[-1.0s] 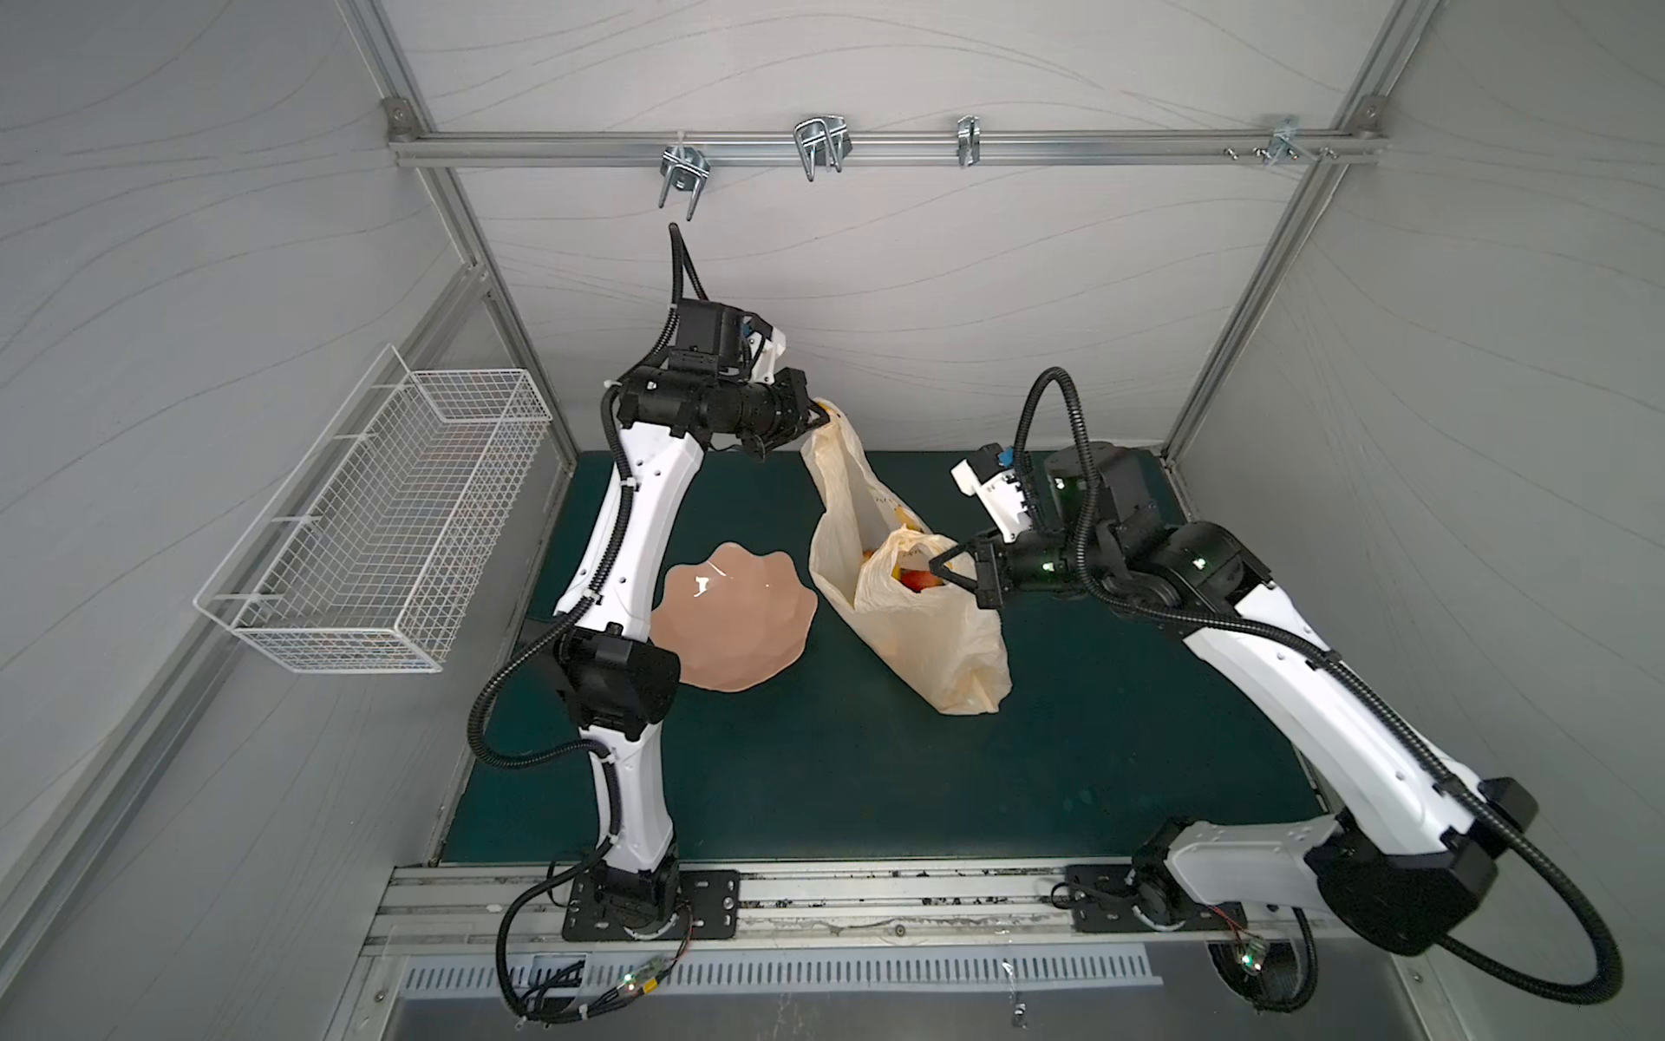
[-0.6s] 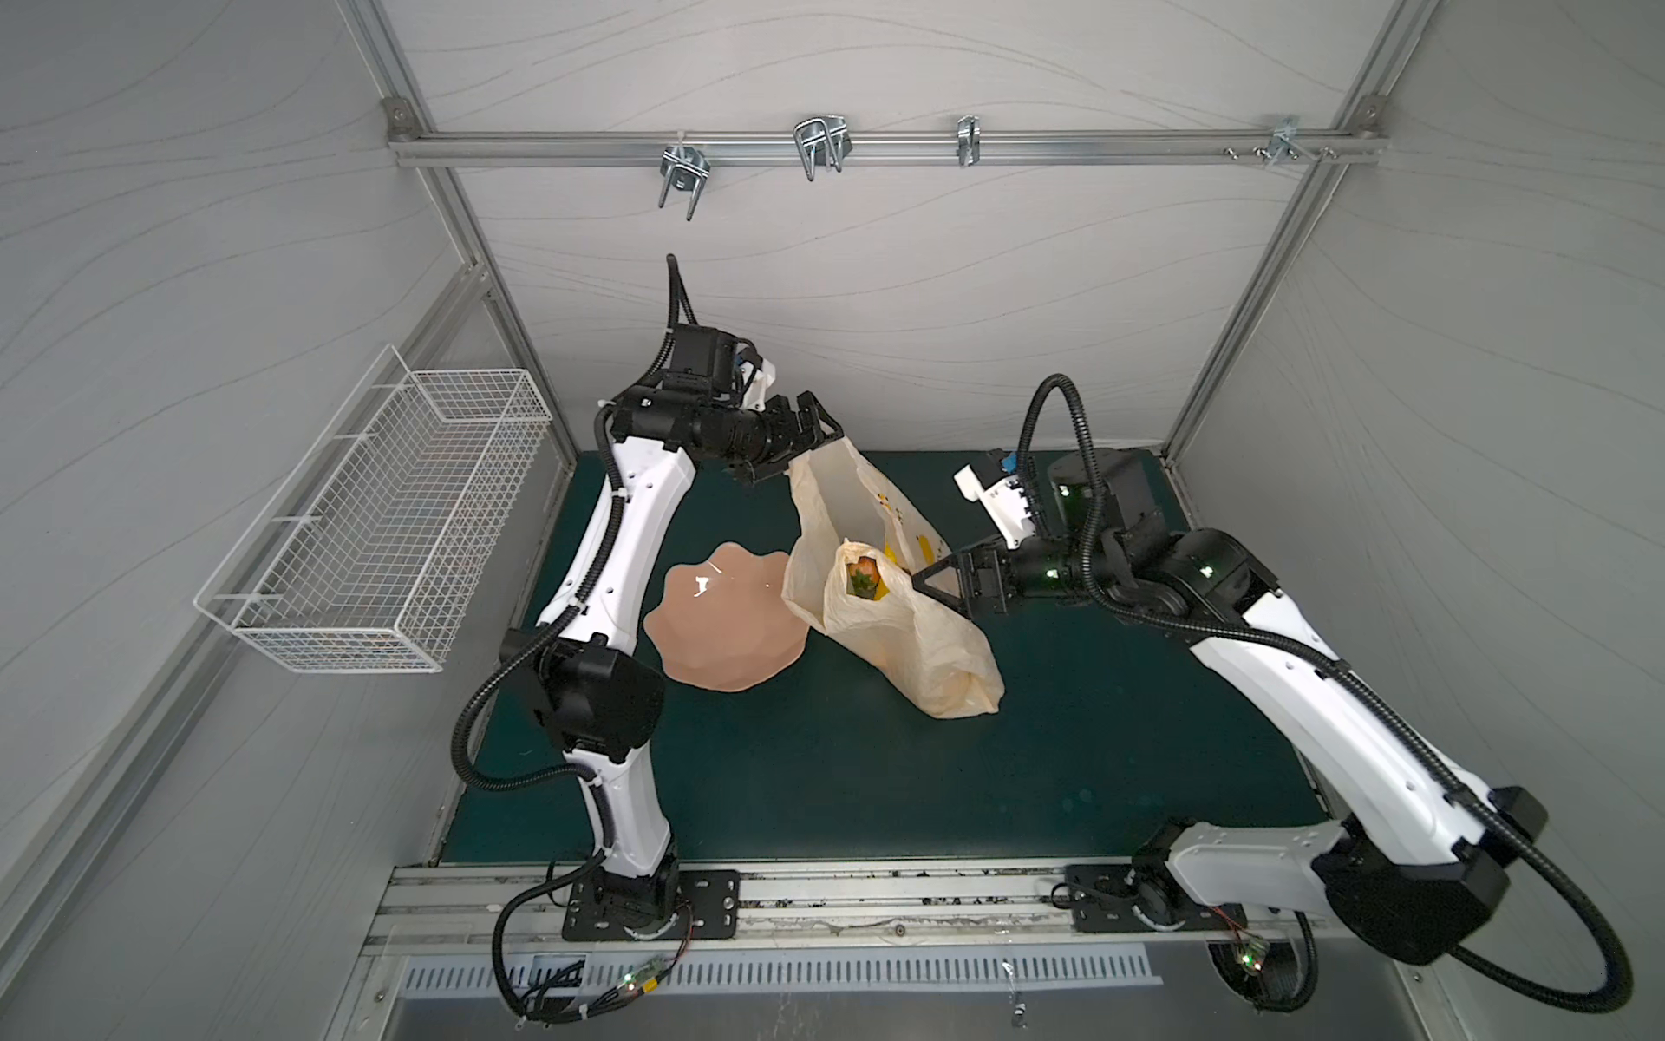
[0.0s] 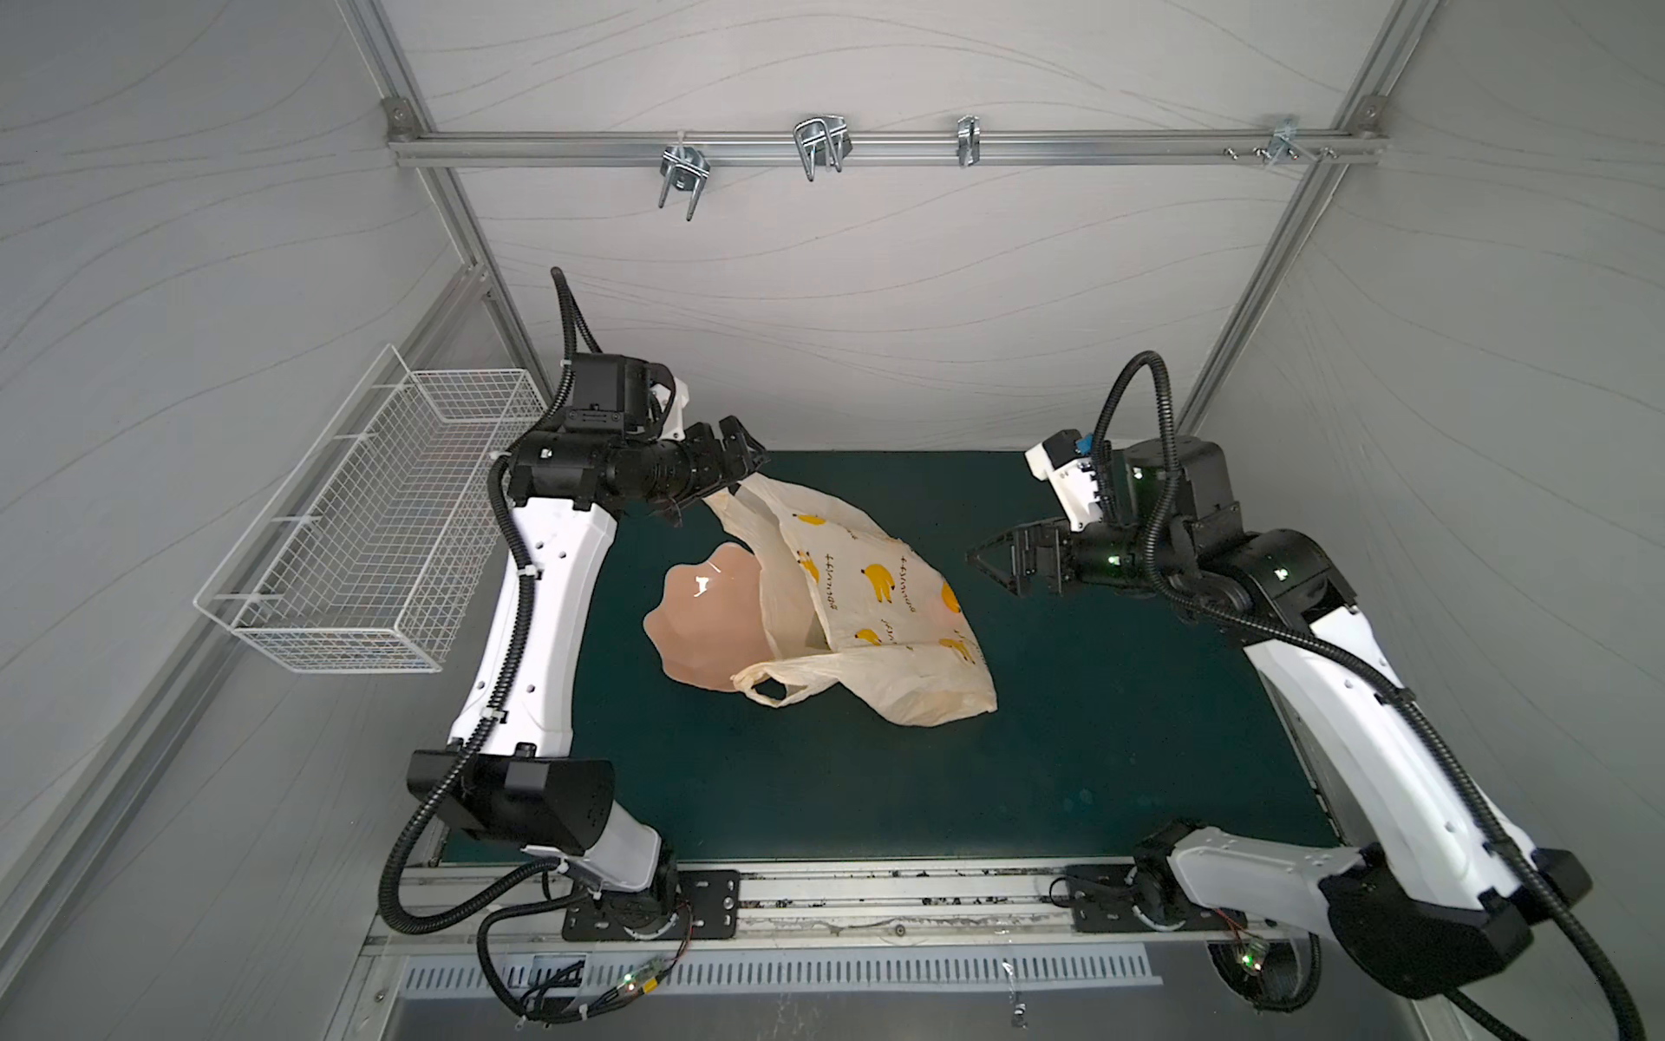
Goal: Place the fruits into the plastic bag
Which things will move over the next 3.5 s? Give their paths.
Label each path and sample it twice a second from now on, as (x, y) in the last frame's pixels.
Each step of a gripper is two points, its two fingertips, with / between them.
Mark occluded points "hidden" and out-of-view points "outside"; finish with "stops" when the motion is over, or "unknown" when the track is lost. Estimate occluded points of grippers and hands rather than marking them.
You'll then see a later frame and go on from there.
left gripper: (765, 458)/(713, 502) (710, 484)/(661, 528) (658, 541)/(609, 583) (674, 577)/(635, 610) (700, 609)/(662, 635) (734, 621)/(691, 641) stops
right gripper: (970, 554)/(1007, 591) (981, 562)/(1020, 599) (1059, 549)/(1087, 580) (1105, 562)/(1131, 589) (1086, 598)/(1111, 626) (1052, 615)/(1080, 643) stops

